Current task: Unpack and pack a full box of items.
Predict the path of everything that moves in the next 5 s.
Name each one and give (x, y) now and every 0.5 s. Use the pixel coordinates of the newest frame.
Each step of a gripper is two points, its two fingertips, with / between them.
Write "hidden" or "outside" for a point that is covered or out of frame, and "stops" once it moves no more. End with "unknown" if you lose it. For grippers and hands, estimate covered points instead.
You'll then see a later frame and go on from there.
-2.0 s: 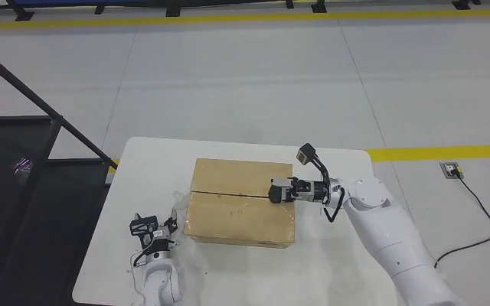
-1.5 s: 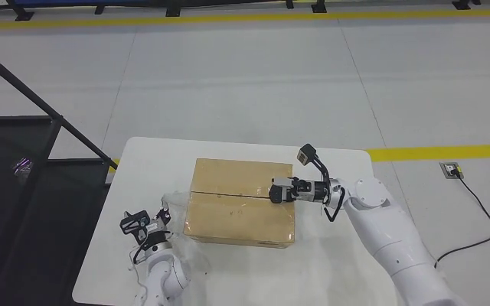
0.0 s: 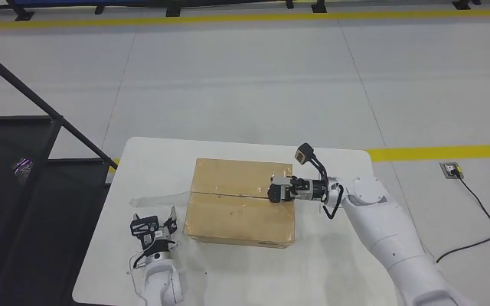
clear tape strip: (161, 200) (154, 190) (157, 186) (162, 183) (170, 181) (181, 179) (193, 180) (206, 178) (217, 184) (217, 186) (220, 190)
robot's left gripper: (131, 217)/(176, 206) (117, 207)/(160, 186) (100, 205)/(146, 180) (99, 199)/(147, 172) (108, 193)/(160, 169) (125, 189)/(181, 170) (147, 187)/(205, 174) (169, 184)/(226, 177) (188, 184)/(243, 183) (185, 183)/(241, 184) (187, 186)/(239, 194)
robot's right gripper: (273, 179)/(269, 194) (275, 180)/(271, 195) (275, 181)/(270, 195) (276, 182)/(271, 196) (278, 184)/(272, 197) (292, 187)/(281, 194) (315, 195)/(296, 199) (321, 199)/(302, 203) (323, 199)/(303, 203) (313, 199)/(298, 203) (312, 198)/(296, 202)

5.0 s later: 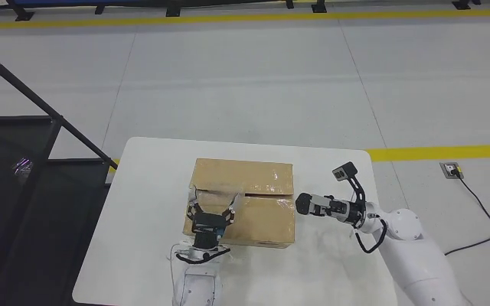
clear tape strip: (220, 190) (210, 194) (211, 193) (212, 191) (215, 194) (217, 191) (184, 177) (169, 185) (176, 187) (196, 184) (214, 182)
robot's left gripper: (187, 186)/(239, 194) (170, 188)/(221, 196) (158, 191)/(212, 194) (170, 184)/(225, 186) (205, 187)/(256, 196) (177, 180)/(238, 181) (105, 172)/(169, 165) (105, 178)/(147, 171) (123, 176)/(166, 177) (149, 170)/(186, 170) (167, 170)/(205, 170)
robot's right gripper: (312, 198)/(296, 202) (312, 197)/(296, 202) (307, 197)/(293, 202) (308, 198)/(293, 203) (307, 198)/(293, 203) (300, 199)/(292, 202) (295, 195)/(290, 200) (278, 201)/(289, 183) (254, 214)/(274, 184) (235, 232)/(259, 190) (214, 224)/(245, 187)

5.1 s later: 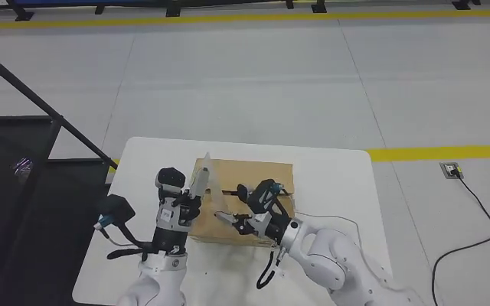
clear tape strip: (215, 183) (211, 177) (205, 178) (198, 179) (196, 184) (198, 192) (200, 199) (198, 203) (201, 202) (208, 190) (214, 188)
robot's left gripper: (168, 170)/(206, 170) (150, 168)/(191, 167) (132, 174)/(183, 174) (113, 187)/(171, 186) (102, 196)/(159, 192) (93, 202)/(152, 196) (112, 205)/(167, 208) (117, 212)/(169, 223) (130, 202)/(177, 215) (130, 191)/(177, 200) (125, 195)/(172, 201)
robot's right gripper: (215, 218)/(241, 187) (230, 202)/(231, 201) (242, 212)/(242, 212) (255, 187)/(255, 187) (253, 184)/(253, 184) (250, 191)/(250, 191) (250, 200)/(250, 200) (248, 198)/(249, 198) (250, 202)/(250, 202) stops

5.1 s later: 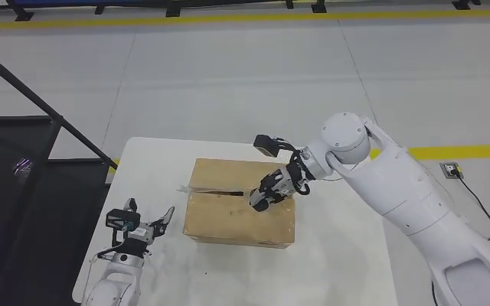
clear tape strip: (215, 188) (211, 194) (212, 186) (210, 176) (205, 189) (202, 197) (203, 199) (208, 198) (212, 196) (213, 190) (213, 184)
robot's left gripper: (128, 199)/(175, 208) (139, 200)/(186, 210) (119, 202)/(170, 201) (124, 203)/(164, 195) (135, 210)/(159, 205) (170, 211)/(167, 191) (184, 208)/(164, 182) (184, 206)/(160, 179) (185, 199)/(171, 181) (175, 186)/(175, 186) (172, 180)/(172, 180)
robot's right gripper: (249, 204)/(250, 204) (232, 211)/(232, 211) (228, 204)/(228, 204) (228, 196)/(228, 196) (229, 208)/(229, 207) (226, 207)/(226, 206) (230, 205)/(230, 204) (236, 203)/(235, 203) (237, 204)/(237, 204) (239, 201)/(239, 200) (247, 200)/(247, 199)

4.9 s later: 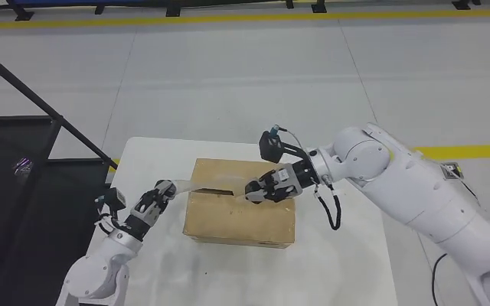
clear tape strip: (212, 184) (217, 185) (224, 183) (232, 184) (231, 187) (229, 192) (228, 195) stops
robot's left gripper: (171, 180)/(171, 180) (177, 183)/(177, 183) (182, 185)/(181, 184) (183, 186)/(183, 185) (186, 188)/(186, 187) (185, 185)/(185, 185) (181, 181)/(181, 181) (189, 182)/(189, 182) (187, 180)/(187, 180) stops
robot's right gripper: (246, 198)/(246, 198) (251, 198)/(251, 198) (259, 203)/(265, 182) (270, 200)/(280, 176) (280, 186)/(291, 166) (276, 200)/(265, 180) (270, 195)/(263, 180) (243, 182)/(257, 169) (242, 201)/(251, 183) (246, 223)/(257, 210) (267, 197)/(270, 196)

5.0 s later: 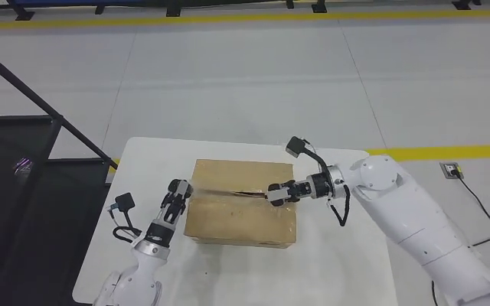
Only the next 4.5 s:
brown cardboard box: (242, 203) (242, 203) (242, 203) (242, 203) (239, 203) (235, 202) stops
robot's right gripper: (267, 197)/(270, 196) (270, 209)/(274, 201) (247, 220)/(289, 203) (257, 223)/(303, 212) (262, 208)/(300, 201) (264, 204)/(287, 200) (271, 199)/(296, 197) (262, 206)/(287, 204) (259, 207)/(281, 205) (268, 202)/(272, 202)

